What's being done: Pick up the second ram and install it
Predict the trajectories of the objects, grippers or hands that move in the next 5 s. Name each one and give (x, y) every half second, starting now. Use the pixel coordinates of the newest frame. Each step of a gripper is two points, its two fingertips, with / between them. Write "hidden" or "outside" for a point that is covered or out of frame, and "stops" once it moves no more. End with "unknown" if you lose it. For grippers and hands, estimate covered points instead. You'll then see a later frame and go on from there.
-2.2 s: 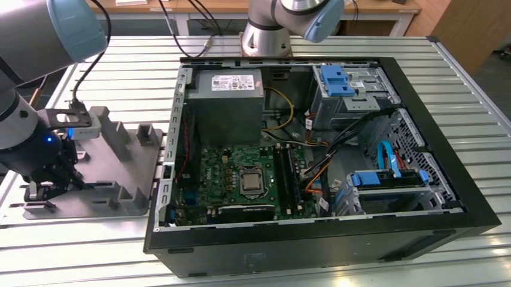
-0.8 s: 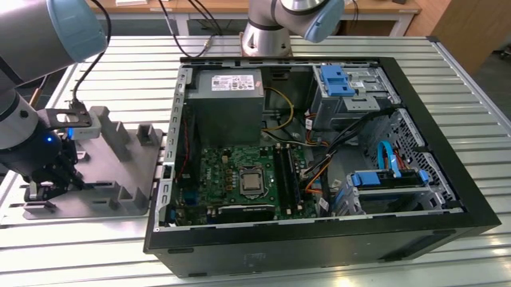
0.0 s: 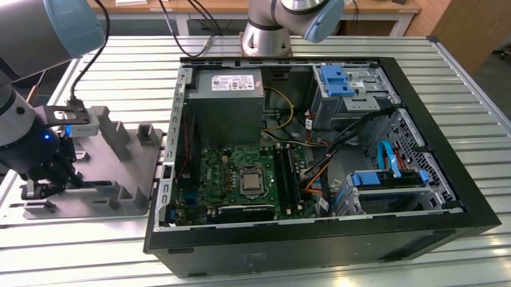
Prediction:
RAM stick: (75, 186) (74, 185) (73, 184) (72, 183) (71, 182) (71, 181) (70, 181) (69, 180) stops
gripper: (78, 191)/(78, 193) (77, 190)/(77, 192) (76, 189)/(76, 191) (75, 188)/(75, 190) (75, 188)/(74, 190) (74, 187)/(74, 189) (74, 187)/(73, 189) (73, 186)/(72, 188) stops

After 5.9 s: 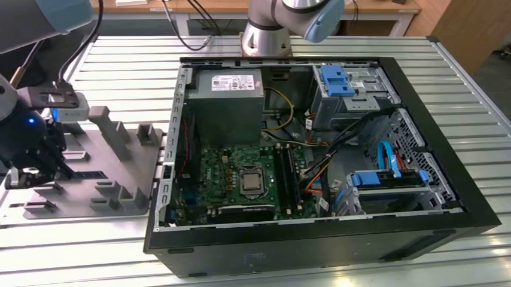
RAM stick: (66, 175) (65, 175) (64, 174) (64, 172) (63, 171) (61, 171) (61, 169) (60, 167) (59, 166) stops
gripper: (69, 182)/(68, 184) (68, 181)/(67, 183) (67, 180)/(66, 182) (66, 179)/(65, 181) (65, 178)/(64, 180) (64, 177)/(63, 179) (63, 175)/(62, 177) (61, 174)/(61, 176) (60, 172)/(59, 174) stops

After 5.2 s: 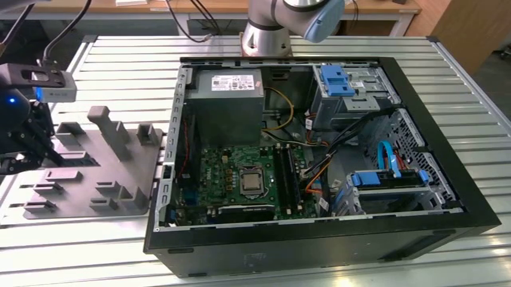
RAM stick: (57, 163) (56, 161) (55, 160) (53, 158) (52, 155) (51, 153) (49, 151) (47, 148) (45, 146) (43, 143) (42, 141)
gripper: (58, 169)/(57, 171) (57, 168)/(56, 170) (55, 167)/(55, 169) (54, 165)/(53, 167) (52, 163)/(51, 165) (50, 161)/(49, 163) (48, 158)/(47, 160) (45, 155)/(44, 157) (43, 153)/(42, 155) (40, 150)/(39, 152) (38, 148)/(38, 150)

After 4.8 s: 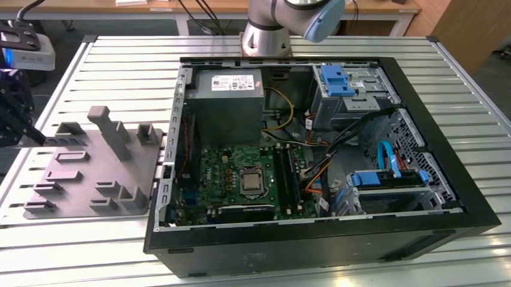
RAM stick: (42, 142) (41, 140) (39, 137) (38, 135) (37, 133) (36, 132) (34, 130) (33, 128) (31, 126) (29, 124) (27, 122)
gripper: (39, 149)/(38, 151) (37, 147)/(36, 149) (35, 145)/(34, 147) (33, 143)/(33, 145) (32, 141)/(31, 143) (30, 139)/(29, 141) (29, 137)/(28, 139) (27, 135)/(26, 137) (26, 133)/(25, 135) (24, 131)/(23, 134) (23, 130)/(22, 132)

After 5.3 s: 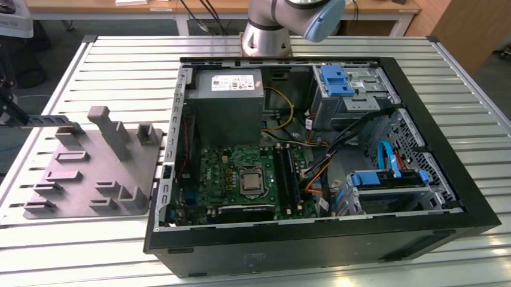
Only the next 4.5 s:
RAM stick: (26, 121) (23, 120) (22, 118) (20, 116) (19, 116) (18, 117) (17, 118) (14, 114) (15, 114) (24, 114)
gripper: (22, 129)/(21, 131) (21, 127)/(20, 129) (19, 125)/(17, 127) (16, 122)/(15, 125) (13, 129)/(12, 131) (14, 130)/(13, 132) (13, 126)/(11, 129) (9, 122)/(7, 125) (9, 122)/(7, 124) (18, 122)/(17, 124)

